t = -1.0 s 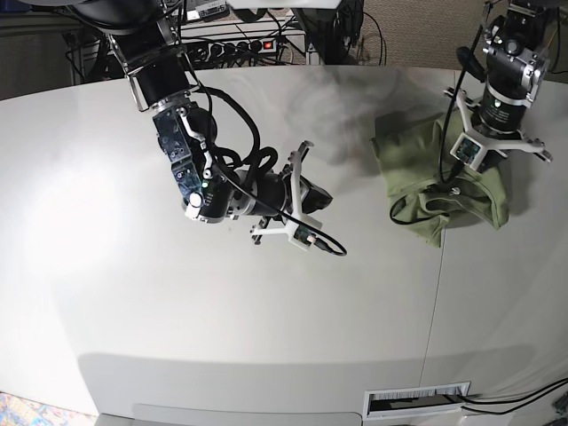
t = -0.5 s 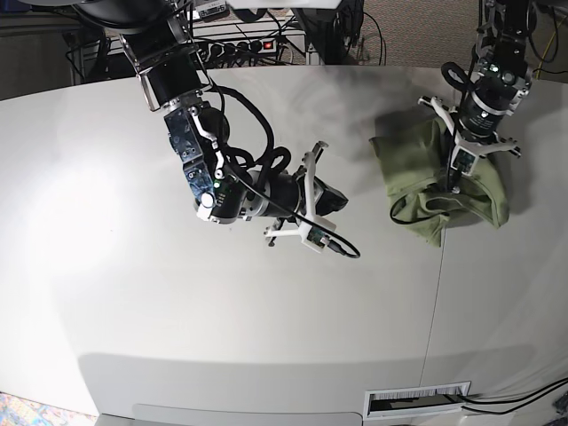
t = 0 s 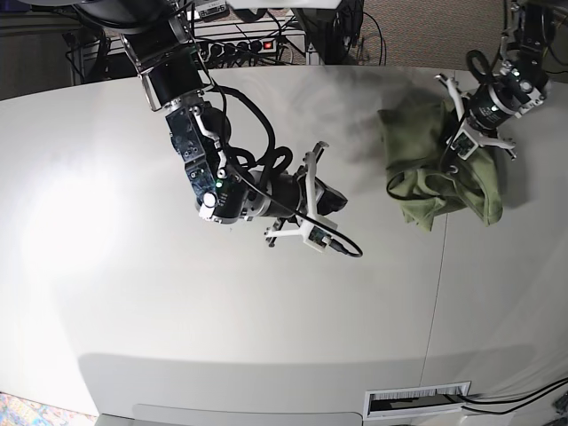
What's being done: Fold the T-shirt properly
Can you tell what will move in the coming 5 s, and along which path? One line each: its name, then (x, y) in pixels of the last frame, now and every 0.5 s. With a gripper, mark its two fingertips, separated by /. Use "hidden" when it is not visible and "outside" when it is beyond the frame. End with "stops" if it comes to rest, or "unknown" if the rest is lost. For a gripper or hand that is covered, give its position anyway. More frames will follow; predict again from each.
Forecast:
olive green T-shirt: (439, 162) (436, 157) (433, 152) (430, 146) (431, 151) (431, 153) (431, 162) (430, 178) (429, 194) (432, 220) (433, 231)
robot's left gripper: (445, 145)/(444, 144) (452, 138)/(451, 136) (433, 135)/(432, 134) (432, 135)/(431, 134) (435, 135)/(434, 134) (446, 178)/(445, 177) (442, 168)/(441, 166) (429, 128)/(427, 127) (425, 163)/(424, 162) (429, 203)/(428, 202) (436, 219)/(435, 218)
robot's right gripper: (333, 194)/(333, 195) (373, 202)/(372, 204) (402, 171)/(398, 184) (376, 178)/(375, 178) (342, 195)/(341, 196) (351, 209)/(351, 210) (344, 209)/(343, 210) (341, 208)/(341, 208) (335, 212)/(334, 213) (278, 217)/(278, 217) (265, 208)/(265, 208)

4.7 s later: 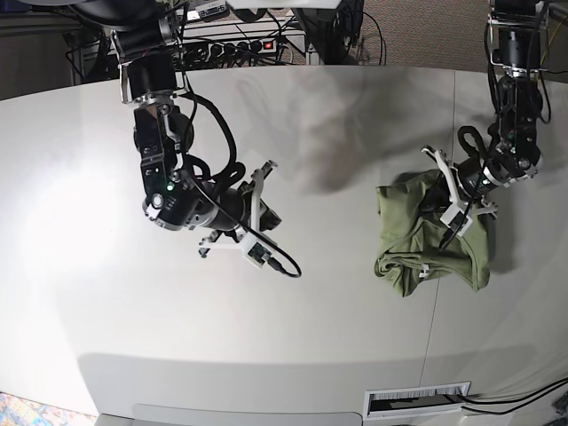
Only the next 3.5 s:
robot's left gripper: (424, 213)/(422, 212) (434, 224)/(433, 223) (454, 175)/(453, 174) (482, 111)/(480, 110) (489, 52)/(488, 51) (486, 35)/(485, 35) outside outside
robot's right gripper: (269, 213)/(269, 214) (263, 206)/(262, 206) (233, 171)/(232, 172) (217, 121)/(217, 121) (218, 50)/(217, 50) (175, 11)/(174, 11) outside outside

